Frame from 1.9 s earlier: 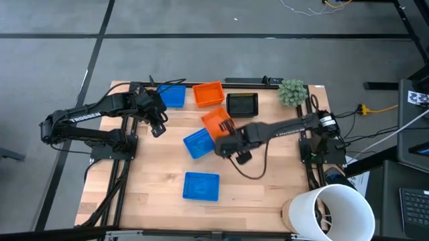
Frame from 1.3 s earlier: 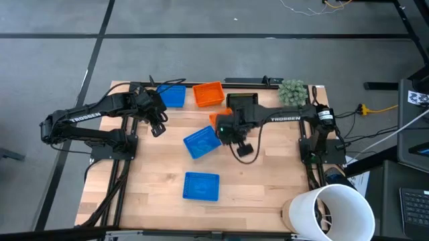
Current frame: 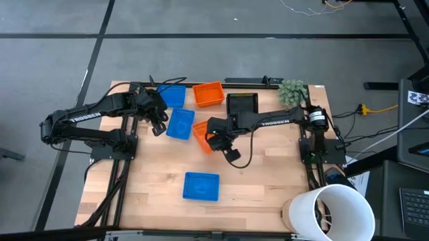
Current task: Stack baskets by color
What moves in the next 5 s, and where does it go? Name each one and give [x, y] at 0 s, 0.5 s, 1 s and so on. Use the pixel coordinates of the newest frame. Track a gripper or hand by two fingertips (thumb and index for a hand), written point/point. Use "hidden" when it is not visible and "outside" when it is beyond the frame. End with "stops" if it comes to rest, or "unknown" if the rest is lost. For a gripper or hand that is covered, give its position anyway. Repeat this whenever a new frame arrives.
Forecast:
orange basket: [207, 137] [208, 137] [208, 138] [208, 138] [208, 138] [208, 138] [208, 138] [208, 138] [208, 138] [210, 136] [218, 125]
robot's left gripper: [165, 116]/[166, 119] [165, 116]/[166, 119] [165, 115]/[167, 118] [165, 114]/[166, 117] [165, 114]/[166, 117] [165, 114]/[166, 117] [169, 112]/[171, 115] [192, 126]/[192, 129] [198, 134]/[197, 138] [200, 142]/[198, 145] [200, 144]/[199, 145]
robot's right gripper: [217, 150]/[217, 149] [215, 142]/[213, 136] [243, 123]/[242, 118] [242, 98]/[242, 93] [238, 97]/[238, 92] [235, 96]/[236, 92] [228, 111]/[228, 107] [246, 137]/[247, 133] [264, 146]/[265, 142] [265, 140]/[266, 136] [265, 139]/[266, 135]

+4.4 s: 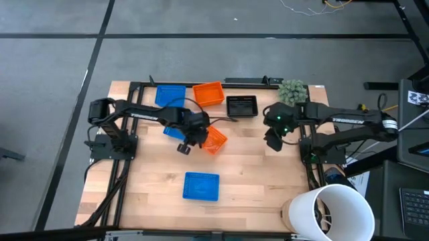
orange basket: [208, 138] [216, 127] [219, 108] [209, 80] [209, 90] stops
robot's left gripper: [200, 140]/[199, 143] [200, 144]/[199, 147] [210, 111]/[210, 111] [205, 93]/[205, 93] [205, 99]/[205, 99] [201, 96]/[202, 99] [171, 116]/[172, 118] [168, 115]/[171, 117] [167, 117]/[172, 120] [170, 125]/[173, 127] [176, 127]/[176, 127]

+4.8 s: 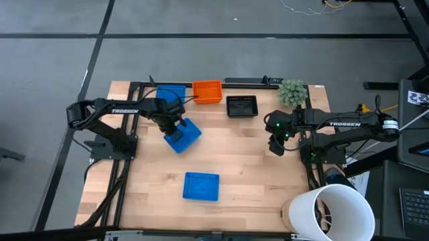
blue basket: [182, 135] [178, 98] [174, 95] [170, 92] [169, 92] [169, 94] stops
robot's left gripper: [174, 134]/[174, 134] [171, 90]/[171, 90] [156, 82]/[156, 82] [163, 84]/[163, 84] [164, 85]/[164, 85] [167, 85]/[166, 87] [173, 80]/[173, 83] [182, 81]/[185, 83] [185, 90]/[187, 91] stops

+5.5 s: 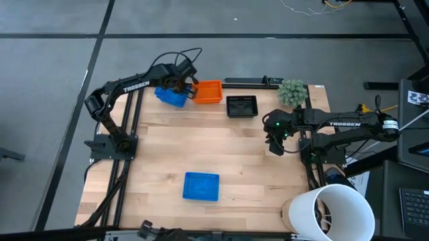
blue basket: [201, 186] [201, 186] [201, 186] [201, 186] [201, 186] [201, 186] [193, 164] [179, 128] [166, 92] [162, 86] [162, 90]
hand on the left: outside outside outside outside outside outside outside outside outside [132, 226]/[127, 212] [145, 217]/[140, 203]
robot's left gripper: [182, 88]/[182, 88] [180, 90]/[180, 90] [179, 93]/[181, 94] [193, 113]/[195, 115] [193, 156]/[193, 161] [203, 172]/[202, 176] [204, 173]/[204, 177] [199, 154]/[199, 154] [173, 79]/[173, 79] [162, 78]/[162, 78] [166, 85]/[166, 85]
robot's right gripper: [266, 143]/[266, 139] [266, 143]/[266, 139] [266, 143]/[266, 139] [266, 143]/[267, 139] [267, 144]/[268, 141] [268, 149]/[269, 146] stops

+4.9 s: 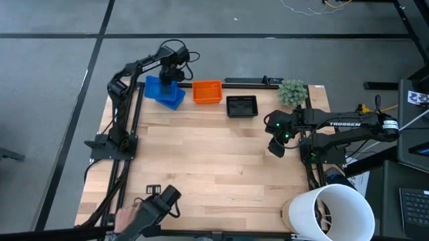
blue basket: [161, 88] [168, 95] [170, 98] [170, 100] [170, 100] [169, 98] [169, 96] [170, 94] [169, 92] [167, 90] [166, 90]
robot's left gripper: [164, 83]/[164, 83] [171, 88]/[171, 88] [172, 92]/[172, 93] [171, 89]/[173, 91] [179, 116]/[179, 118] [172, 113]/[172, 114] [170, 110]/[170, 110] [174, 114]/[174, 114] [166, 108]/[166, 108] [161, 100]/[161, 100] [168, 99]/[168, 99]
robot's right gripper: [268, 149]/[269, 145] [268, 148]/[269, 145] [268, 148]/[269, 145] [268, 148]/[269, 145] [268, 148]/[269, 145] [267, 148]/[268, 144] [266, 147]/[268, 144] [266, 147]/[268, 144] [266, 147]/[268, 144] [256, 138]/[257, 134] [240, 129]/[241, 125]

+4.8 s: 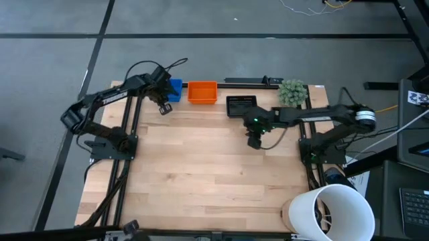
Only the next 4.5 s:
black basket: [242, 106] [242, 104] [243, 100] [243, 97] [243, 95] stops
robot's left gripper: [167, 100]/[167, 100] [170, 101]/[170, 101] [171, 102]/[171, 102] [172, 104]/[172, 104] [175, 107]/[175, 107] [176, 108]/[176, 108] [175, 108]/[175, 108] [170, 116]/[170, 116] [170, 123]/[170, 123] [169, 123]/[169, 123]
robot's right gripper: [246, 135]/[247, 131] [239, 121]/[240, 117] [239, 111]/[240, 107] [236, 115]/[237, 111] [232, 108]/[233, 104] [231, 111]/[232, 106] [230, 110]/[231, 106] [238, 138]/[237, 134] [256, 139]/[255, 134] [265, 145]/[264, 140]

